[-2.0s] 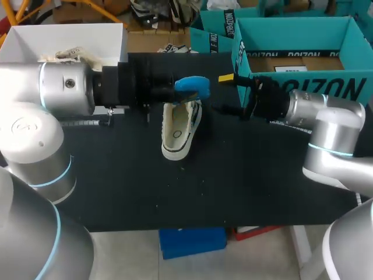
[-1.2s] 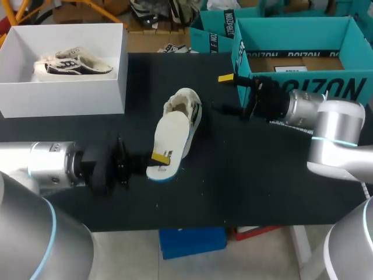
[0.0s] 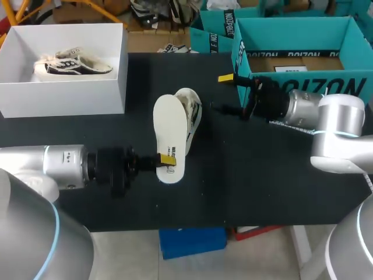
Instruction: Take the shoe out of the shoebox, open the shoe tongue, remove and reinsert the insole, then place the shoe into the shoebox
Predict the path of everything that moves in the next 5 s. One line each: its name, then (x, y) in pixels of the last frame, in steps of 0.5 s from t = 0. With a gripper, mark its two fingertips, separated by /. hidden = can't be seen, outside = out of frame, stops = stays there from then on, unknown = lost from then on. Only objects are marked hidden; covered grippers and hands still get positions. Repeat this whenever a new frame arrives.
white insole with blue underside: (170, 138) (168, 120) (172, 114) (175, 107) stops
robot's left gripper: (175, 163)/(175, 164) (174, 142)/(173, 144) (181, 127)/(180, 128) (181, 126)/(181, 128) (181, 126)/(181, 128) (181, 126)/(181, 128) (181, 126)/(181, 128) (180, 121)/(177, 129) (168, 111)/(152, 120) (176, 105)/(154, 104) (180, 110)/(152, 100)
robot's right gripper: (217, 80)/(210, 102) (217, 80)/(210, 102) (217, 80)/(210, 102) (205, 84)/(206, 106) (191, 84)/(192, 105) (180, 87)/(182, 100) (174, 94)/(175, 99) stops

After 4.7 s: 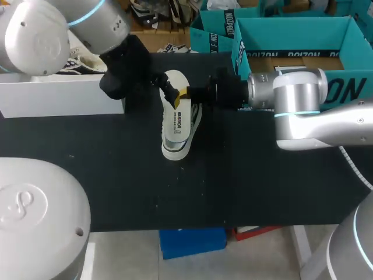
robot's left gripper: (176, 107)/(152, 101) (183, 106)/(152, 97) (190, 106)/(157, 101) (191, 106)/(157, 103) (191, 102)/(158, 101) (190, 86)/(158, 85) (186, 76)/(155, 76) (184, 70)/(154, 70) (184, 69)/(155, 69) (184, 82)/(153, 82) (185, 105)/(152, 104)

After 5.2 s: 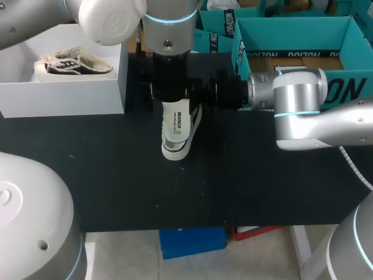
robot's left gripper: (188, 112)/(155, 111) (186, 113)/(153, 114) (171, 107)/(142, 113) (163, 105)/(141, 118) (160, 105)/(145, 124) (151, 104)/(148, 124) (157, 99)/(158, 119) (166, 96)/(167, 107) (170, 96)/(171, 102) (174, 97)/(174, 101) (174, 101)/(174, 102)

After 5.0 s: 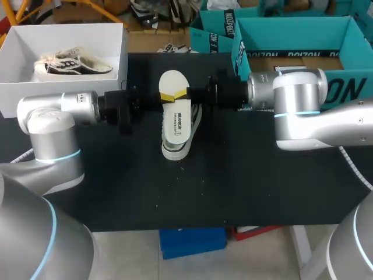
white insole with blue underside: (176, 107) (168, 122) (160, 137) (153, 152) (146, 163) (144, 166) (144, 166) (145, 167) (145, 166) (150, 159) (157, 152)
robot's left gripper: (174, 101)/(174, 102) (175, 104)/(175, 105) (166, 117)/(166, 119) (155, 144)/(154, 146) (148, 155)/(148, 157) (147, 159)/(146, 160) (148, 159)/(147, 160) (147, 158)/(147, 159) (148, 158)/(147, 159) (151, 154)/(150, 155) (160, 143)/(159, 145)
robot's right gripper: (173, 97)/(173, 98) (175, 91)/(176, 99) (185, 87)/(191, 107) (201, 97)/(210, 118) (213, 102)/(224, 124) (216, 106)/(229, 128) stops

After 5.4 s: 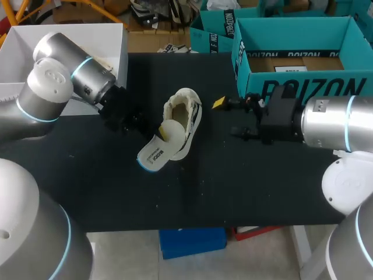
white insole with blue underside: (162, 145) (165, 140) (170, 135) (175, 131) (177, 129) (175, 131) (176, 130) (177, 129) (177, 128) stops
robot's left gripper: (166, 140)/(165, 141) (169, 135)/(168, 136) (173, 131)/(172, 132) (177, 129)/(176, 130) (178, 125)/(177, 126) (181, 123)/(174, 131) (177, 131)/(171, 137) (173, 136)/(172, 138) (174, 133)/(173, 134) (175, 130)/(174, 132) (176, 129)/(175, 130)

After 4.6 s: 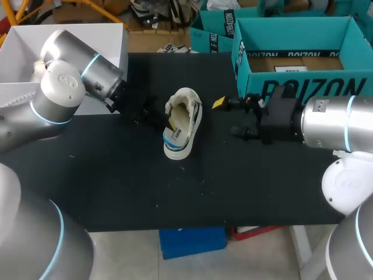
robot's left gripper: (175, 130)/(174, 132) (176, 128)/(175, 130) (177, 128)/(176, 129) (177, 128)/(171, 136) (170, 136)/(169, 137) (171, 135)/(170, 137) (172, 134)/(171, 136) (173, 131)/(172, 132) (177, 136)/(176, 137) (180, 139)/(174, 143) (179, 125)/(164, 133)

